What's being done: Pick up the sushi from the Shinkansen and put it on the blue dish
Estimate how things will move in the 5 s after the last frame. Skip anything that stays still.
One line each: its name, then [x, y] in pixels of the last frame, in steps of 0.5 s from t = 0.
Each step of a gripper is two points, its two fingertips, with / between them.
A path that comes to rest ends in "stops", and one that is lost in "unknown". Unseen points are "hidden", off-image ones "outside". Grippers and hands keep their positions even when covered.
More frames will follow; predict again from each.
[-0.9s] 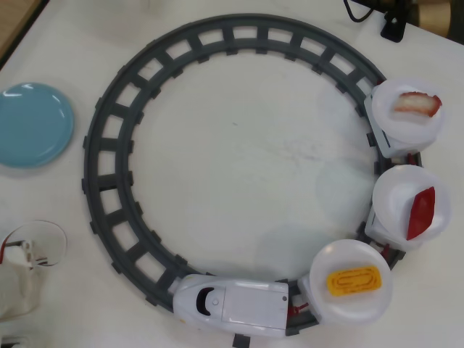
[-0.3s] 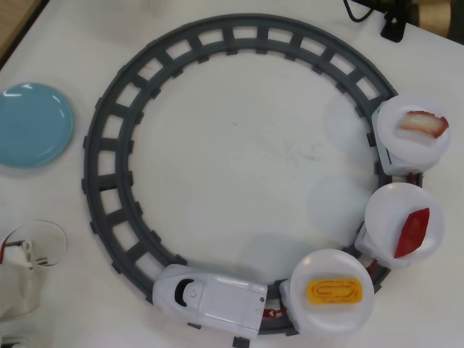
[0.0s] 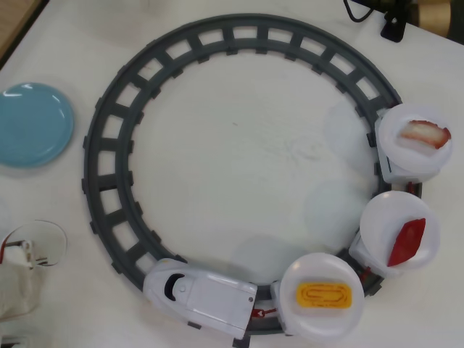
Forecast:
yellow egg sushi: [323, 296] [306, 301] [288, 304] [268, 304] [249, 303] [230, 302] [212, 297] [194, 292] [176, 284] [160, 271] [144, 235]
red tuna sushi: [407, 242] [397, 256] [384, 270] [369, 280] [354, 291] [338, 301] [319, 307] [301, 312] [281, 315] [262, 316] [241, 314]
white and red octopus sushi: [426, 134] [428, 149] [428, 166] [425, 183] [422, 199] [417, 215] [409, 231] [400, 246] [390, 259] [378, 272] [363, 283]
white toy Shinkansen locomotive: [201, 297] [185, 289] [170, 281] [158, 269] [146, 258] [134, 247] [124, 234] [115, 220] [108, 206] [103, 191] [101, 174]
train car with white plate: [320, 297] [303, 302] [285, 305] [266, 305] [248, 304] [229, 303] [212, 298] [194, 294] [179, 285] [164, 277] [149, 266]
train car with white plate: [398, 233] [389, 246] [378, 259] [365, 269] [352, 279] [337, 288] [321, 295] [304, 302] [287, 304] [269, 306] [250, 305]
train car with white plate: [415, 142] [417, 157] [417, 172] [413, 187] [410, 202] [406, 217] [398, 232] [390, 246] [380, 258] [368, 269] [354, 279]
white robot gripper: [31, 294]/[31, 276] [31, 294]/[31, 276] [29, 290]/[29, 270] [36, 276]/[38, 253] [42, 262]/[47, 235] [54, 253]/[62, 224] [88, 266]/[103, 237] [121, 279]/[145, 250] [139, 283]/[164, 258] [147, 278]/[169, 258] [132, 245]/[148, 223]

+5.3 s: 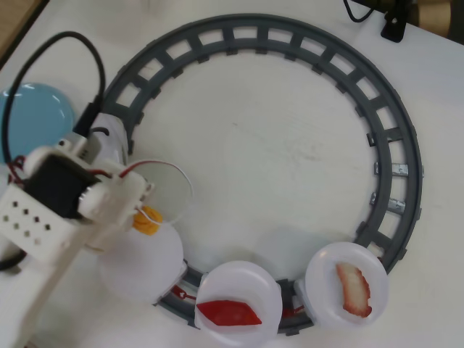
yellow egg sushi: [135, 214] [84, 176] [44, 145] [26, 128] [22, 127] [23, 130] [25, 137] stops
red tuna sushi: [228, 313] [209, 308] [190, 301] [172, 292] [156, 282] [141, 270] [127, 256] [115, 240] [105, 224] [96, 207] [91, 189]
white and red octopus sushi: [354, 290] [337, 298] [319, 305] [300, 310] [279, 313] [258, 313] [239, 312] [218, 308] [199, 300] [180, 292] [163, 283]
white toy Shinkansen locomotive: [100, 164] [102, 148] [104, 133] [107, 119] [112, 106] [118, 95] [126, 83] [135, 73] [146, 62] [158, 52] [170, 45]
train car with white plate: [141, 259] [129, 245] [119, 230] [111, 215] [104, 200] [100, 184] [98, 169] [97, 151] [99, 135] [102, 120] [107, 105]
train car with white plate: [239, 304] [220, 300] [203, 295] [186, 288] [170, 279] [156, 269] [142, 257] [130, 244] [120, 229] [111, 214] [105, 198]
train car with white plate: [345, 286] [329, 293] [313, 299] [295, 304] [276, 306] [257, 307] [239, 305] [220, 302] [202, 295] [185, 289] [169, 279]
white robot gripper: [123, 225]/[136, 202] [73, 188]/[79, 164] [36, 157]/[37, 133] [20, 140]/[18, 117] [17, 140]/[13, 117] [17, 143]/[12, 115] [12, 141]/[3, 109] outside outside [6, 279]/[7, 254] [22, 284]/[23, 262]

